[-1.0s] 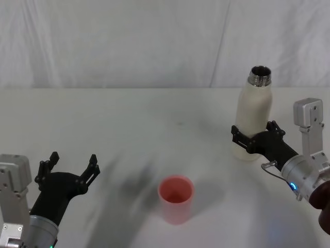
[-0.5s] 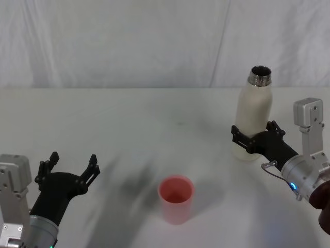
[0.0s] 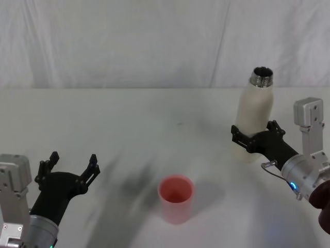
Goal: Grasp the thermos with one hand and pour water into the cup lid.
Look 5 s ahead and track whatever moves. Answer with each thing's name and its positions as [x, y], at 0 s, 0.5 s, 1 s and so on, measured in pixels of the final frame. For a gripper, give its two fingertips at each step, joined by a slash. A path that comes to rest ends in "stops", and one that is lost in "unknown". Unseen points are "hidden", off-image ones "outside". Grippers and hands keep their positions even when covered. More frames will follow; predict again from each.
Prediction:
robot's right gripper: [232, 125]/[259, 117] [232, 125]/[259, 117] [233, 126]/[259, 119] [233, 133]/[259, 126] [233, 138]/[259, 132] [237, 139]/[263, 132] [245, 139]/[273, 131] [249, 135]/[279, 126] [241, 136]/[272, 125] [235, 143]/[266, 130] [236, 145]/[267, 132]

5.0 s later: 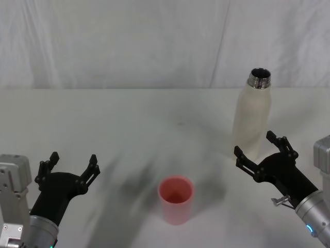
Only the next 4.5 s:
robot's right gripper: [236, 145]/[267, 132] [239, 149]/[270, 137] [244, 147]/[275, 136] stops

